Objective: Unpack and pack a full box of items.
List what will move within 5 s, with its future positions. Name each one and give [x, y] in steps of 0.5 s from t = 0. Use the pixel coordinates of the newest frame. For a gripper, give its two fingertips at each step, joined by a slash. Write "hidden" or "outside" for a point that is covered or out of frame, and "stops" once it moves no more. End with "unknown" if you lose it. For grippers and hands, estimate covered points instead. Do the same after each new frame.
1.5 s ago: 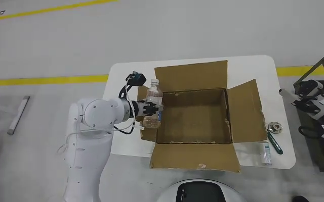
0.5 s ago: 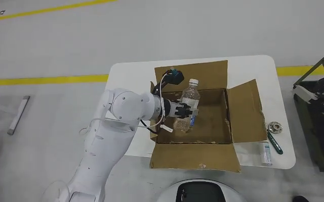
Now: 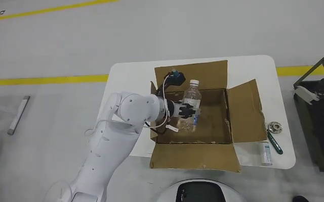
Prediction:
clear plastic water bottle: [191, 107] [190, 110] [189, 113] [188, 122] [185, 121] [184, 123] [189, 124] [190, 124] [192, 124] [193, 124] [189, 124]
robot's left gripper: [187, 108]/[202, 112] [182, 114]/[197, 115] [183, 116]/[198, 116] [182, 124]/[197, 126] [178, 123]/[193, 124] [172, 125]/[195, 126] [177, 108]/[208, 115] [171, 100]/[204, 112] [171, 96]/[204, 110] [158, 98]/[164, 100] [152, 102]/[152, 102]
robot's right gripper: [293, 90]/[322, 81] [289, 90]/outside [291, 91]/outside [289, 91]/outside [288, 92]/[323, 79] [289, 93]/[323, 80] [289, 94]/[323, 81] [282, 96]/[315, 82] [278, 96]/[310, 82] [276, 97]/[307, 83] [274, 98]/[305, 84]

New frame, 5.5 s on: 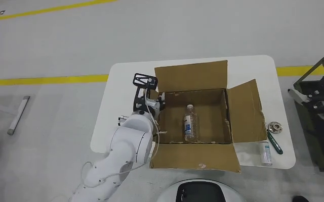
robot's left gripper: [148, 91]/[165, 95] [133, 89]/[170, 93] stops
robot's right gripper: [286, 93]/outside [288, 95]/outside [282, 104]/outside [275, 121]/[316, 103] [273, 128]/[311, 111] [273, 142]/[303, 125] [273, 141]/[305, 126] [256, 149]/[284, 135] [259, 151]/[275, 144] [253, 154]/[280, 144] [252, 153]/[274, 144]

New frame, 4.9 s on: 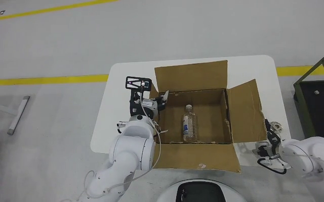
small white spray bottle: [265, 150] [265, 150] [265, 149] [274, 134] [280, 126] [257, 137] [233, 127] [210, 117] [199, 114] [187, 118] [179, 121]
robot's left gripper: [133, 89]/[170, 93] [133, 89]/[170, 93] [133, 89]/[170, 93] [132, 88]/[169, 92] [97, 86]/[138, 84] [81, 93]/[122, 86] stops
robot's right gripper: [251, 153]/[276, 144] [253, 152]/[269, 146] [256, 149]/[263, 147] [266, 132]/[272, 131] [272, 124]/[274, 122] [248, 137]/[248, 133] [246, 133]/[246, 130] [205, 113]/[208, 111] [190, 113]/[194, 111] [183, 116]/[187, 115] [172, 119]/[177, 119]

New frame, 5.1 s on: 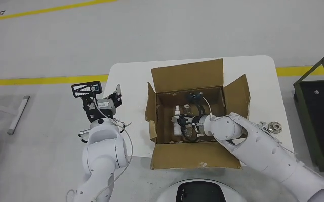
small white spray bottle: [178, 121] [174, 122] [168, 123] stops
robot's right gripper: [172, 119]/[177, 119] [170, 119]/[180, 120] [171, 116]/[182, 116] [203, 103]/[208, 104] [259, 102]/[260, 102] [272, 107]/[273, 107] [298, 103]/[299, 103] [276, 131]/[277, 131] [273, 133]/[273, 133] [277, 135]/[277, 135] [271, 139]/[284, 133]

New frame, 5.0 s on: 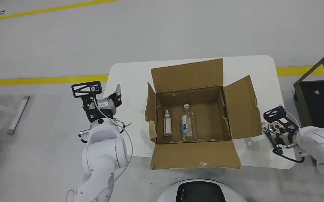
green-handled adjustable wrench: [271, 138] [271, 138] [271, 138] [271, 138] [272, 138] [268, 126] [280, 115] [270, 110] [241, 113] [223, 114] [205, 108]
robot's right gripper: [271, 139]/[284, 133] [266, 140]/[280, 134] [265, 140]/[277, 136] [266, 141]/[275, 137] [270, 139]/[272, 138] [260, 127]/[262, 126] [278, 116]/[278, 116] [286, 110]/[284, 109] [230, 118]/[230, 117] [224, 118]/[224, 118] [200, 109]/[201, 109]

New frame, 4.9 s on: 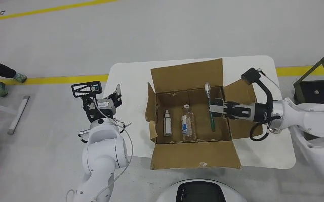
green-handled adjustable wrench: [210, 107] [185, 114] [183, 120] [180, 125] [177, 128] stops
robot's right gripper: [208, 109]/[208, 108] [183, 115]/[184, 115] [181, 123]/[183, 123] [179, 122]/[182, 122] [174, 123]/[183, 122] [208, 101]/[208, 101] [298, 108]/[298, 108] [297, 134]/[298, 134] [305, 129]/[305, 129] [289, 118]/[289, 118] [280, 121]/[281, 121]

